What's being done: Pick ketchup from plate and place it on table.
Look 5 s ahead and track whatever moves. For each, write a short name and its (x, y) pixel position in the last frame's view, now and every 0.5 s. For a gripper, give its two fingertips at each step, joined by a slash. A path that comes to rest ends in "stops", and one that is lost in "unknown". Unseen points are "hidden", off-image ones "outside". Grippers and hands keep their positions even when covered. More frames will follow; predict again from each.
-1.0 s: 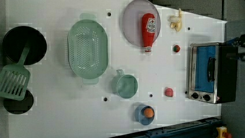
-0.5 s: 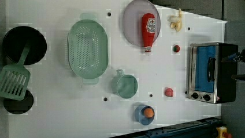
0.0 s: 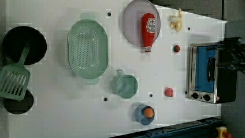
red ketchup bottle: (148, 30) (148, 30) (148, 30) (147, 30) (147, 28) (148, 26) (159, 31) (186, 39) (209, 49) (187, 59) (164, 70)
black robot gripper: (206, 49)/(216, 66) (169, 48)/(182, 56) (158, 43)/(170, 48) (148, 37)/(161, 41) (140, 33)/(152, 36) (140, 30)/(150, 32) (151, 34)/(160, 35) (176, 41)/(187, 42) (197, 47)/(210, 50) (180, 58)/(191, 63) (163, 69)/(173, 77)

